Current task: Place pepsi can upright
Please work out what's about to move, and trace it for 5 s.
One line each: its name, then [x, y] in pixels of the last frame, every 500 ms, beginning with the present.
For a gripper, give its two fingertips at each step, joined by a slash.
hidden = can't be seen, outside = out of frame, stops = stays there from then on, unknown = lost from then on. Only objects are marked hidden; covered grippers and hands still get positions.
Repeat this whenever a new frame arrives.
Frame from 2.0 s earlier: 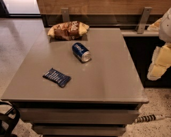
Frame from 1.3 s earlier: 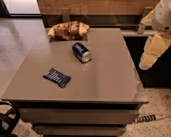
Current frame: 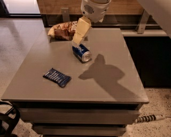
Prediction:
blue Pepsi can: [81, 52] [81, 52] [81, 52] [81, 52] [81, 52] [81, 52] [81, 52] [81, 52] [81, 52] [79, 53] [78, 54]
robot gripper with yellow fingers: [75, 45]/[101, 21] [73, 42]/[100, 20] [70, 43]/[99, 22] [67, 45]/[97, 26] [63, 47]/[95, 30] [61, 50]/[94, 36] [59, 53]/[92, 41] [60, 56]/[92, 45] [60, 58]/[91, 47] [64, 59]/[86, 49] [69, 58]/[83, 49]

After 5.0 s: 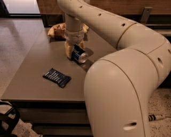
blue Pepsi can: [78, 54] [78, 53] [79, 49] [85, 41] [90, 36] [92, 34] [91, 34] [90, 36] [87, 39] [84, 41] [81, 44]
robot gripper with yellow fingers: [69, 58]/[83, 49] [69, 57]/[83, 48] [69, 52]/[84, 44] [74, 43]/[88, 36] [79, 38]/[89, 31] [82, 35]/[89, 28] [82, 35]/[88, 28] [81, 37]/[86, 30] [79, 39]/[84, 32] [77, 41]/[81, 34] [74, 44]/[78, 37]

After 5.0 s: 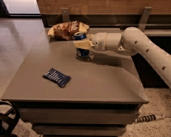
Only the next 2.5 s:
blue Pepsi can: [81, 44] [80, 46] [80, 47] [80, 48] [80, 48] [79, 48]
robot gripper with yellow fingers: [74, 44]/[78, 37] [73, 46]/[77, 39] [72, 47]/[77, 40] [73, 47]/[77, 40] [72, 48]/[77, 40] [70, 50]/[76, 41]

